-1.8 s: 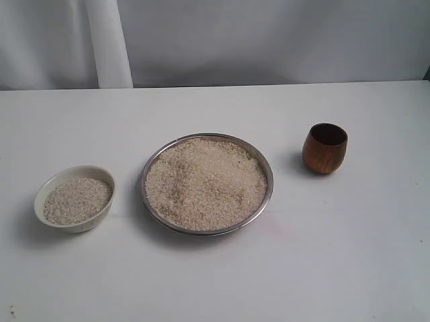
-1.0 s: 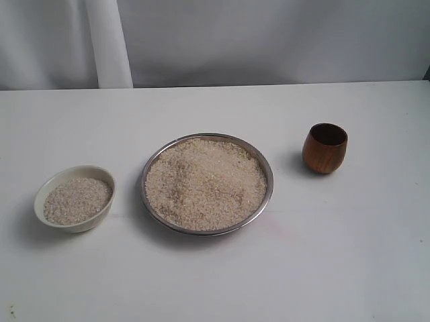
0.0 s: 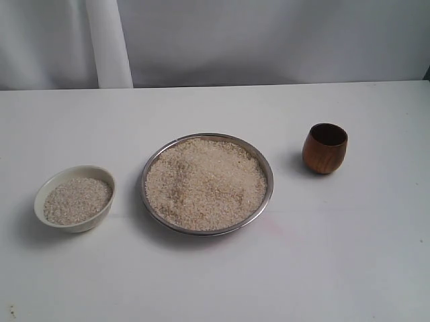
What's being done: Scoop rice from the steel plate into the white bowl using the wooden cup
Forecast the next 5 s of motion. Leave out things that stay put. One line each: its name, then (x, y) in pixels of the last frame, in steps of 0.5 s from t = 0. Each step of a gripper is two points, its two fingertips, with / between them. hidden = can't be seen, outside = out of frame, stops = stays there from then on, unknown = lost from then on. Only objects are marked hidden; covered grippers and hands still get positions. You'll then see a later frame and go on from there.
robot's right gripper: outside outside outside outside outside (418, 31)/(418, 31) (387, 56)/(387, 56) (362, 121)/(362, 121) (348, 131)/(362, 128) (326, 134)/(388, 124) (308, 145)/(364, 128)

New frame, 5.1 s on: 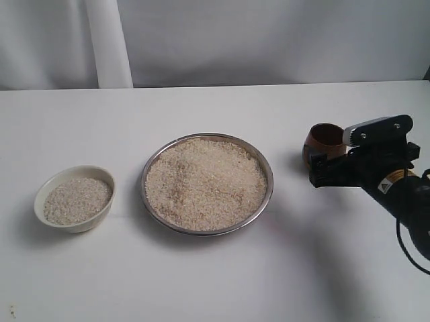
wooden cup: (325, 148) (325, 148) (325, 148) (325, 148) (325, 148) (326, 147) (328, 145) (328, 145) (320, 132) (317, 83) (284, 71)
robot's right gripper: (306, 148)/(361, 131) (302, 159)/(353, 143) (303, 141)/(356, 128) (302, 141)/(353, 130) (298, 142)/(346, 131) (299, 138)/(343, 128) (303, 136)/(339, 130) (303, 137)/(339, 130) (296, 134)/(331, 120) (302, 88)/(341, 61) (269, 86)/(294, 37)

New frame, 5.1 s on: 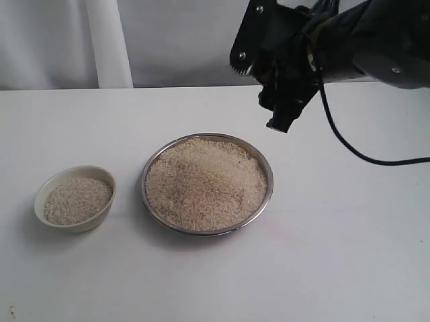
wooden cup: (275, 70) hidden (281, 125) hidden hidden (243, 178) (239, 178) (225, 176) (206, 174) (197, 173) (193, 170)
steel plate of rice: (207, 184) (207, 184) (207, 184) (207, 184) (208, 184) (208, 184) (207, 184) (199, 185) (193, 185) (189, 184) (187, 184)
robot's right gripper: (269, 89)/(290, 38) (280, 133)/(275, 86) (290, 138)/(272, 97) (277, 165)/(259, 128) (251, 170)/(236, 133) (255, 181)/(238, 145) (246, 185)/(228, 150) (233, 191)/(217, 156) (204, 199)/(195, 161) (190, 200)/(189, 161) (182, 197)/(189, 159)

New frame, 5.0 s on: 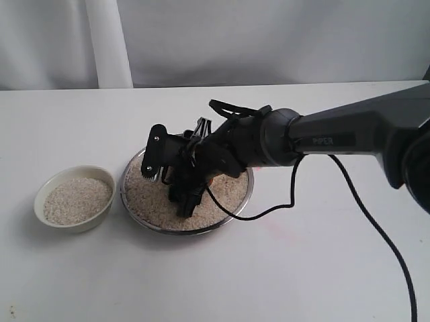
wooden cup: (193, 170) (196, 159) (198, 147) (200, 136) (185, 131) hidden (106, 166) (105, 170) hidden hidden hidden
robot's right gripper: (182, 197)/(189, 159) (199, 188)/(214, 153) (193, 179)/(212, 146) (185, 145)/(207, 109) (150, 135)/(171, 94) (93, 147)/(108, 102) (100, 181)/(104, 136) (103, 185)/(100, 140) (106, 183)/(96, 139) (105, 170)/(91, 127) (106, 174)/(87, 133)

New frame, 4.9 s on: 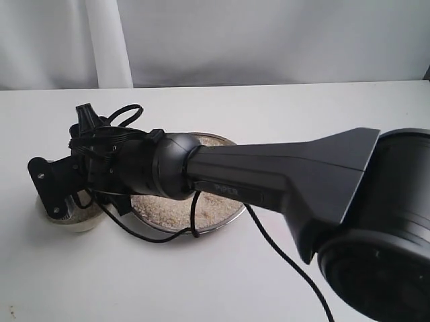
wooden cup: hidden (103, 158) (107, 151) (105, 149) (100, 146) hidden (150, 91) (221, 109) (230, 135) (226, 149) (211, 158)
robot's right gripper: (107, 173)/(89, 132) (103, 174)/(77, 135) (110, 162)/(79, 126) (108, 157)/(71, 126) (109, 154)/(70, 125) (81, 152)/(69, 102) (143, 118)/(149, 68) (219, 134)/(220, 91) (239, 160)/(227, 124) (236, 170)/(221, 136) (220, 175)/(204, 142)

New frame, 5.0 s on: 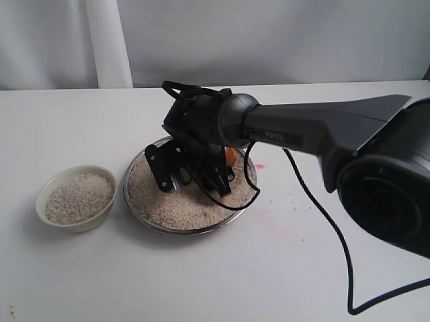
wooden cup: (211, 158) (201, 161) (190, 164) (186, 164) (186, 164) (183, 162) (175, 149) (161, 124) (133, 112) (102, 119) (101, 140)
steel plate of rice: (190, 183) (188, 184) (186, 184) (185, 184) (184, 183) stops
robot's right gripper: (220, 175)/(204, 142) (204, 180)/(191, 146) (192, 186)/(182, 150) (185, 190)/(181, 153) (176, 188)/(179, 152) (170, 187)/(177, 152) (165, 180)/(177, 146) (145, 135)/(160, 98) (114, 135)/(129, 92) (74, 129)/(87, 81) (80, 153)/(87, 106)

